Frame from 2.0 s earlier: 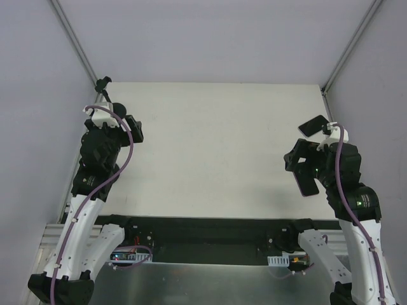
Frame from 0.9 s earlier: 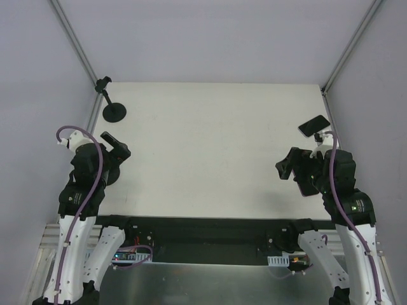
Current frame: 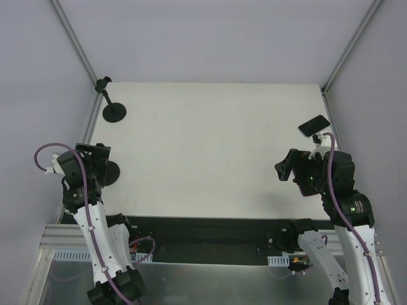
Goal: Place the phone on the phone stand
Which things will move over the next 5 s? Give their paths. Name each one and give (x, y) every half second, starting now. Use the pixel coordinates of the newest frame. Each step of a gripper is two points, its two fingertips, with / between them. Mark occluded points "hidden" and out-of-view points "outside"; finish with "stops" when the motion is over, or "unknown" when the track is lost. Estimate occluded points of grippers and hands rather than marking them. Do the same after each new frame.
black phone stand: (104, 166) (104, 166) (104, 166) (111, 159) (165, 155) (182, 160) stops
phone with purple edge: (305, 179) (305, 179) (305, 179) (305, 179) (305, 179) (305, 179) (305, 179) (305, 179) (303, 179) (287, 181) (277, 181)
robot's left gripper: (104, 170)/(108, 147) (101, 170)/(100, 149) (99, 160)/(99, 150) (109, 153)/(109, 147) (164, 151)/(167, 147) (174, 155)/(184, 146) (166, 111)/(180, 106) (175, 118)/(187, 110) (169, 120)/(181, 113) (164, 119)/(175, 110) (166, 121)/(176, 111)
robot's right gripper: (277, 165)/(299, 166) (276, 164)/(299, 166) (276, 164)/(298, 166) (275, 165)/(297, 167) (271, 168)/(292, 170) (271, 167)/(293, 171) (291, 162)/(310, 174) (312, 166)/(326, 182) (302, 162)/(315, 178) (281, 165)/(295, 180) (264, 173)/(283, 183)

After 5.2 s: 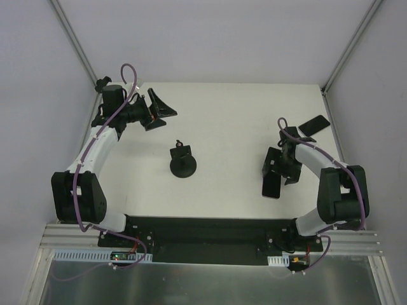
phone with purple edge: (272, 181) (272, 181) (272, 181) (271, 181) (270, 181) (266, 175) (257, 170) (250, 171) (245, 172) (201, 174) (154, 177)
robot's left gripper: (167, 121)/(176, 111) (168, 121)/(177, 111) (168, 122)/(177, 112) (171, 124)/(179, 115) (169, 128)/(178, 124) (212, 159)/(223, 158) (230, 154)/(245, 155) (241, 158)/(252, 159) (248, 164)/(249, 164) (215, 153)/(216, 153) (155, 165)/(156, 166)
robot's right gripper: (265, 176)/(285, 183) (262, 177)/(283, 181) (261, 179)/(280, 182) (263, 179)/(278, 181) (262, 180)/(278, 181) (260, 174)/(275, 175) (250, 168)/(263, 166) (242, 169)/(255, 166) (239, 173)/(252, 169) (232, 177)/(247, 169) (207, 163)/(218, 158)

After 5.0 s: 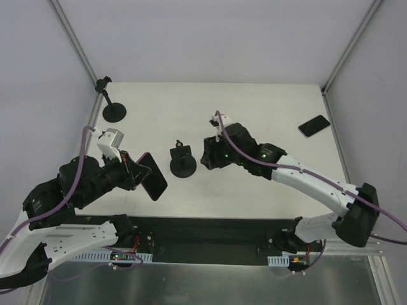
black phone stand: (182, 160) (182, 160) (183, 162) (193, 170) (203, 181) (204, 186) (204, 184) (203, 181) (201, 174) (198, 168) (191, 166)
phone with purple edge: (151, 177) (144, 183) (156, 180) (188, 172) (219, 174) (227, 171) (225, 168) (219, 170) (210, 162) (201, 155) (193, 154)
robot's left gripper: (150, 168)/(151, 168) (140, 175)/(141, 175) (148, 173)/(149, 173) (191, 162)/(191, 163) (227, 170)/(227, 171) (230, 168)/(230, 169) (227, 162)/(227, 164) (223, 165)/(223, 166) (211, 155)/(211, 156) (203, 154)/(203, 154) (191, 148)/(192, 148)
robot's right gripper: (201, 160)/(212, 156) (187, 152)/(192, 150) (188, 149)/(191, 147) (207, 160)/(208, 158) (211, 166)/(212, 165) (212, 167)/(213, 166) (213, 166)/(213, 165) (213, 163)/(214, 162) (214, 157)/(215, 155) (216, 161)/(218, 161) (220, 188)/(239, 174)

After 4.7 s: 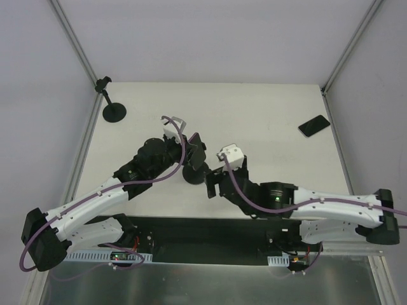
black phone stand: (196, 165) (188, 167) (188, 167) (188, 167) (189, 168) (195, 172) (246, 163) (313, 160) (324, 155) stops
phone with purple edge: (196, 151) (190, 157) (189, 158) (189, 158) (189, 159) (193, 162) (244, 149) (315, 140) (333, 134) stops
robot's left gripper: (195, 144)/(196, 145) (190, 150)/(191, 151) (170, 146)/(189, 158) (163, 170)/(175, 190) (165, 171)/(176, 191) (164, 170)/(176, 190) (163, 174)/(174, 194) (168, 181)/(176, 202) (170, 187)/(175, 212) (171, 190)/(175, 215) (169, 190)/(174, 215)
robot's right gripper: (206, 177)/(228, 168) (215, 197)/(232, 180) (209, 180)/(220, 161) (191, 153)/(192, 135) (187, 162)/(185, 151) (190, 159)/(190, 158) (247, 141)/(248, 140) (317, 134)/(319, 134) (335, 129)/(337, 130) (337, 130)/(338, 130) (334, 124)/(348, 125)

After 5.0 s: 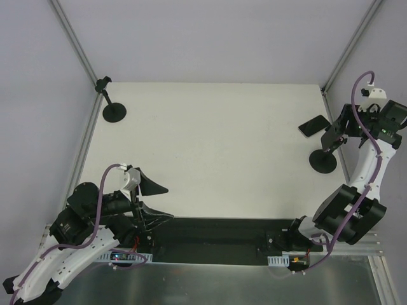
black phone: (314, 126) (314, 126) (314, 126) (314, 126) (314, 126) (310, 125) (308, 125) (308, 125) (303, 125) stops
robot's left gripper: (169, 190)/(174, 215) (166, 188)/(172, 213) (165, 187)/(172, 211) (165, 184)/(174, 207) (170, 184)/(179, 205) stops
robot's right gripper: (335, 123)/(351, 124) (334, 103)/(364, 104) (293, 96)/(318, 100) (295, 107)/(297, 107) (314, 121)/(314, 121) (306, 132)/(306, 132) (305, 130)/(305, 130) (297, 124)/(301, 124) (280, 122)/(287, 124) (285, 118)/(300, 129) (289, 123)/(300, 137)

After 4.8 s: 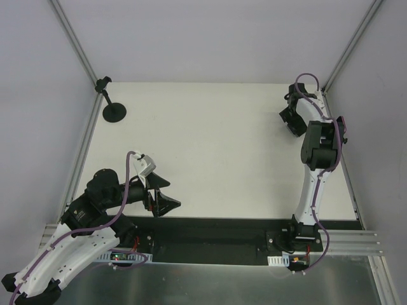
black phone: (303, 125) (303, 124) (296, 126) (279, 136) (268, 148) (266, 154) stops
black phone stand: (111, 104) (111, 104) (111, 104) (111, 104) (111, 104) hidden (111, 104) (110, 103) (109, 103) (110, 105) (154, 128)
robot's left gripper: (171, 183)/(181, 202) (171, 183)/(181, 202) (171, 184)/(181, 203) (168, 183)/(178, 203) (159, 175)/(175, 190) (144, 138)/(168, 137) (113, 106)/(129, 92) (99, 104)/(103, 90) (99, 88)/(99, 76) (101, 83)/(100, 78) (133, 98)/(132, 93)
robot's right gripper: (287, 122)/(299, 135) (290, 120)/(301, 134) (290, 122)/(298, 131) (269, 137)/(280, 145) (258, 158)/(272, 162) (246, 160)/(267, 161) (237, 170)/(256, 167) (241, 174)/(260, 169) (241, 174)/(260, 170) (241, 175)/(260, 170) (248, 177)/(268, 175)

